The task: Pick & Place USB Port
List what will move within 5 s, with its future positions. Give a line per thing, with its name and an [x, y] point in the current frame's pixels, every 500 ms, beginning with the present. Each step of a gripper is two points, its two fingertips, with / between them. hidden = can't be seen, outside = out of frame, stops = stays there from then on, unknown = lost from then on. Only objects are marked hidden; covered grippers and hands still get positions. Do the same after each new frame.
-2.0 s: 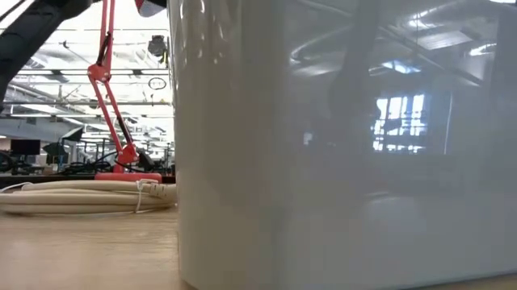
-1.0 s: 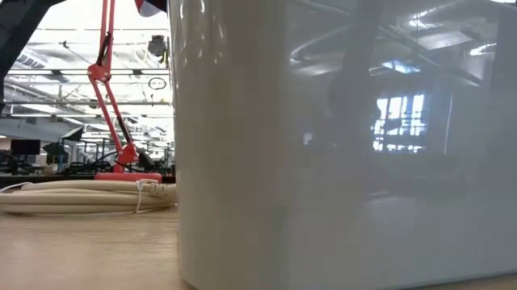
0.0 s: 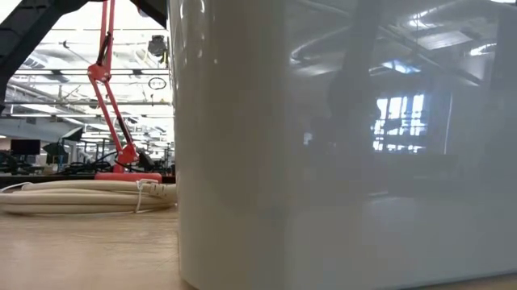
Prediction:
left gripper: [0, 112]/[230, 85] [0, 112]/[230, 79] [0, 112]/[230, 58] [0, 111]/[230, 65] [0, 111]/[230, 71] [0, 111]/[230, 75] [0, 111]/[230, 80] [0, 111]/[230, 58] [0, 111]/[230, 52] [0, 111]/[230, 69] [0, 111]/[230, 72]

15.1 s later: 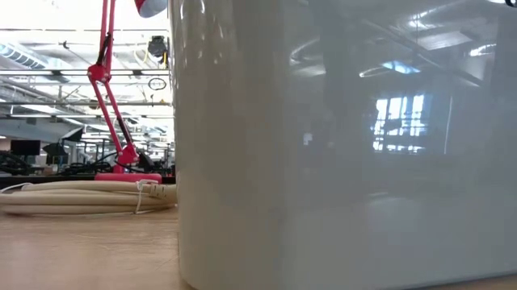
white plastic bin: [364, 137] [378, 139] [385, 139] [389, 140] [393, 140] [397, 140] [399, 140] [405, 141] [408, 141] [408, 141] [410, 146]
right gripper: outside outside outside outside outside [355, 105]/[380, 105] [359, 105]/[383, 105] [368, 109]/[392, 109] [335, 121]/[359, 121] [325, 123]/[347, 125] [339, 101]/[355, 109]

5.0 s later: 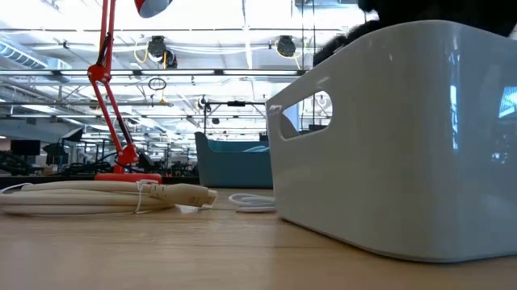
left gripper: outside outside outside [143, 19]/[181, 14] [130, 57]/[154, 33] [133, 69]/[146, 40] [139, 67]/[147, 39] [142, 67]/[147, 39] [147, 65]/[149, 39] [152, 64]/[150, 39] [152, 64]/[150, 39]
right gripper: [339, 101]/[355, 109] [307, 88]/[320, 96] [274, 75]/[285, 84] [268, 76]/[277, 84] [302, 97]/[309, 102] [326, 103]/[336, 109] [349, 101]/[366, 106] [359, 114]/[382, 117] [357, 135]/[385, 137] [355, 157]/[388, 157] [351, 171]/[384, 171]

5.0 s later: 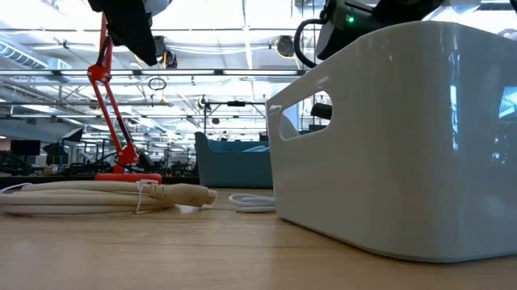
bundled white USB cable: hidden hidden hidden hidden [309, 119] [276, 74] [242, 21] hidden hidden hidden hidden
left gripper: [152, 64]/[150, 39] [153, 64]/[151, 39] [154, 64]/[152, 39] [156, 59]/[156, 36] [167, 34]/[173, 21] outside outside outside outside outside outside
right gripper: [351, 171]/[384, 171] [355, 185]/[380, 185] [359, 188]/[373, 188] [356, 182]/[363, 182] [329, 142]/[336, 144] [285, 79]/[290, 81] outside outside outside outside outside

